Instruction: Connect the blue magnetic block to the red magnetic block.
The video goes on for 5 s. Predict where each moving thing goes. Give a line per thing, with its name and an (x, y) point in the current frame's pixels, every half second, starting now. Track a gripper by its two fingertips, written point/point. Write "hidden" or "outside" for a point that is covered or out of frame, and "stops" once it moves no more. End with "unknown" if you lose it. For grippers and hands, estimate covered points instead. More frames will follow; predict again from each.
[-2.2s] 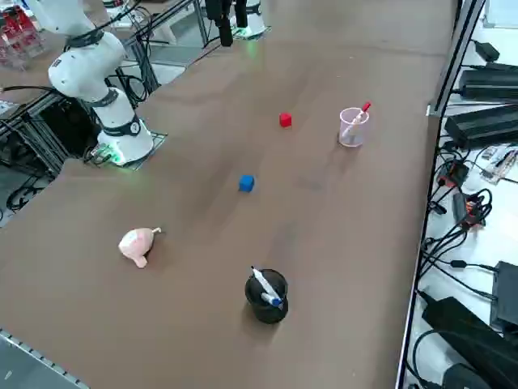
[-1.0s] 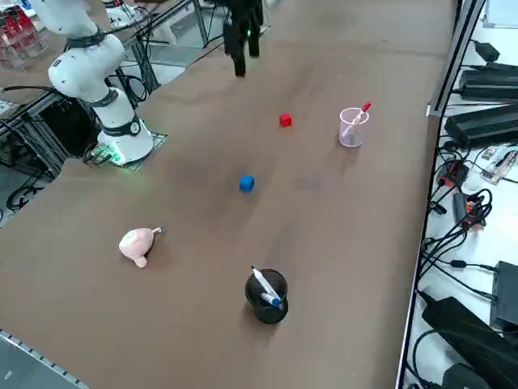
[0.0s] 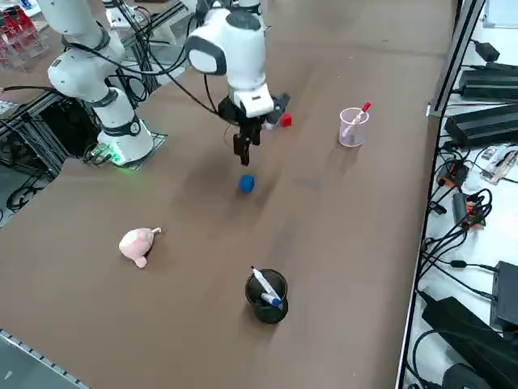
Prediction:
blue block: (246, 183) (246, 183) (246, 183) (246, 183) (257, 177) (263, 173) stops
gripper: (245, 165)/(257, 145) (244, 180)/(255, 161) (244, 189)/(255, 172) (244, 192)/(251, 182) (254, 187)/(260, 177) (267, 178)/(271, 168) (267, 179)/(271, 170) (266, 182)/(274, 164) (277, 155)/(284, 137) (290, 116)/(293, 100) (295, 108)/(295, 94)

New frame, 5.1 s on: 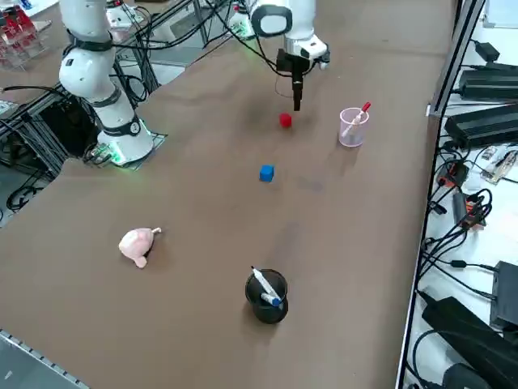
red block: (285, 120) (285, 120) (285, 120) (285, 120) (286, 120) (287, 119) (286, 121) (284, 126) (282, 130) (282, 137) (283, 144)
gripper: (297, 110)/(297, 96) (297, 116)/(293, 103) (292, 123)/(286, 111) (290, 125)/(284, 114) (289, 126)/(284, 118) (287, 126)/(285, 120) (290, 125)/(289, 119) (286, 135)/(287, 128) (277, 135)/(285, 130) (273, 136)/(285, 135) (279, 144)/(293, 145)

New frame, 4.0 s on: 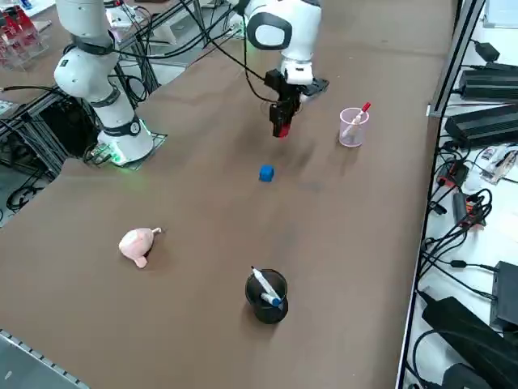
red block: (282, 130) (282, 137) (283, 144) (284, 151) (280, 155) (276, 160) (273, 162) stops
gripper: (277, 135)/(285, 130) (273, 136)/(285, 135) (279, 144)/(293, 145) (279, 153)/(292, 155) (276, 157)/(289, 160) (270, 163)/(282, 166) (268, 164)/(281, 167) (266, 164)/(279, 167) (265, 165)/(278, 168) (262, 165)/(279, 169) (260, 158)/(286, 162)

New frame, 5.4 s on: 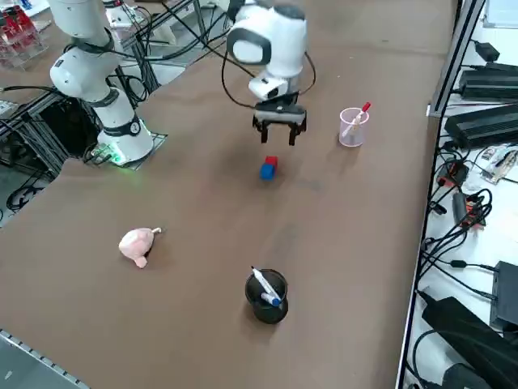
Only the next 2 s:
gripper: (264, 142)/(292, 144) (266, 123)/(296, 119) (257, 114)/(281, 99) (249, 84)/(266, 66) (235, 54)/(251, 37)

